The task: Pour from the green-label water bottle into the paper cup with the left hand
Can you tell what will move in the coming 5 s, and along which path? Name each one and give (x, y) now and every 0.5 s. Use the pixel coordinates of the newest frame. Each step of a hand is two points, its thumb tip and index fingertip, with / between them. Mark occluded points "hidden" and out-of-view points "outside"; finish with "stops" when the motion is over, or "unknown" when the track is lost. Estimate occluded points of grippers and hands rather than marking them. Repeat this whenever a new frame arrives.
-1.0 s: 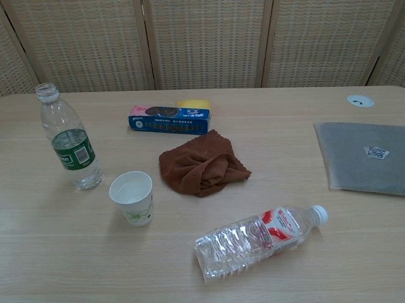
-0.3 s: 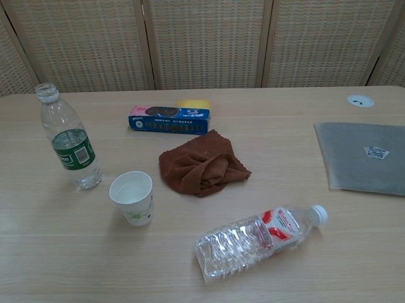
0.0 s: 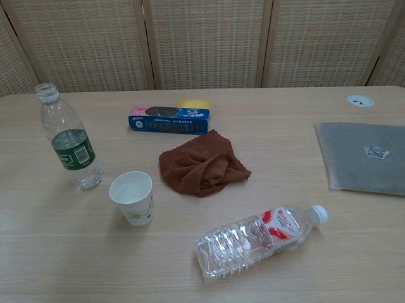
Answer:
green-label water bottle: (70, 140) (70, 140) (70, 140) (71, 140) (72, 134) (64, 122) (49, 119) (44, 131) (56, 145) (69, 157) (72, 157)
left hand: outside (40, 157)/(48, 110) (76, 159)/(75, 119) (96, 156)/(90, 117) (96, 147)/(95, 123) (85, 137)/(91, 125) (66, 141)/(77, 127) (53, 154)/(68, 132) (58, 167)/(72, 132) (64, 173)/(81, 141) (63, 170)/(82, 138)

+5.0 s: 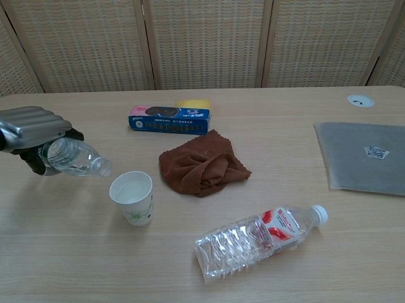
green-label water bottle: (72, 157) (79, 156) (82, 156) (81, 151) (77, 134) (66, 105) (61, 107) (71, 125) (74, 134) (70, 141) (70, 142)
left hand: (63, 170)/(82, 138) (68, 167)/(89, 136) (70, 166)/(91, 135) (69, 163)/(89, 131) (75, 153)/(88, 124) (82, 126)/(90, 116) (84, 120)/(88, 113) (93, 136)/(98, 125) (96, 145)/(98, 125) (92, 151)/(87, 120) (72, 156)/(68, 120)

